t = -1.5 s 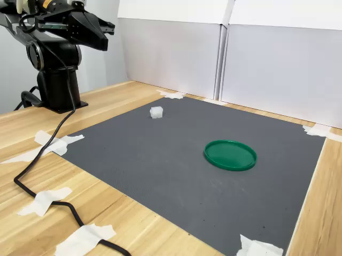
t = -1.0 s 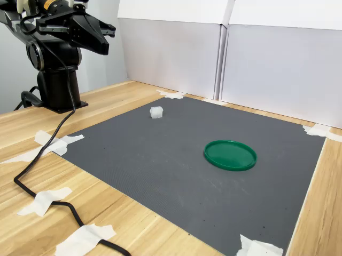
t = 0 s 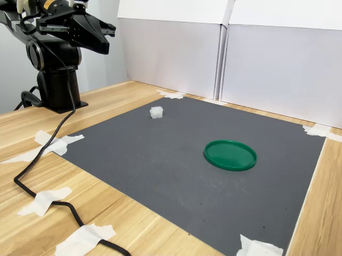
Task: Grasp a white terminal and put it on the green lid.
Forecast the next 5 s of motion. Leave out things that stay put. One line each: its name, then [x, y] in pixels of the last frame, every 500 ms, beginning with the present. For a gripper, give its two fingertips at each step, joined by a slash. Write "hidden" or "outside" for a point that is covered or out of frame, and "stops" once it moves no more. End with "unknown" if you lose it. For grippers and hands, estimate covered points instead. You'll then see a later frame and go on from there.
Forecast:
black robot gripper: [107, 49]/[108, 48] [104, 49]/[106, 48] [102, 49]/[104, 48] [100, 52]/[107, 49] [99, 60]/[116, 53] [111, 71]/[130, 62] [133, 82]/[147, 73] [144, 96]/[156, 87] [143, 108]/[155, 99] [146, 115]/[158, 105] [148, 114]/[160, 104]

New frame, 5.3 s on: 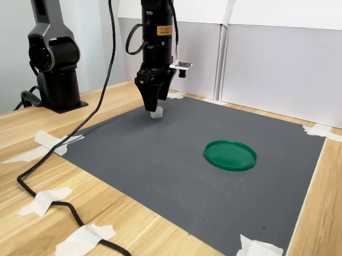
white terminal: [157, 112] [157, 112] [157, 112] [157, 112] [158, 112] [176, 106] [214, 131] [222, 139] [229, 145] stops
black robot gripper: [151, 110]/[162, 99] [151, 113]/[161, 102] [150, 115]/[160, 105] [150, 117]/[159, 107] [152, 115]/[158, 109] [170, 108]/[174, 103] [207, 135]/[211, 128] [218, 143]/[221, 134] [223, 131]/[226, 121] [189, 56]/[195, 51] [117, 52]/[120, 50]

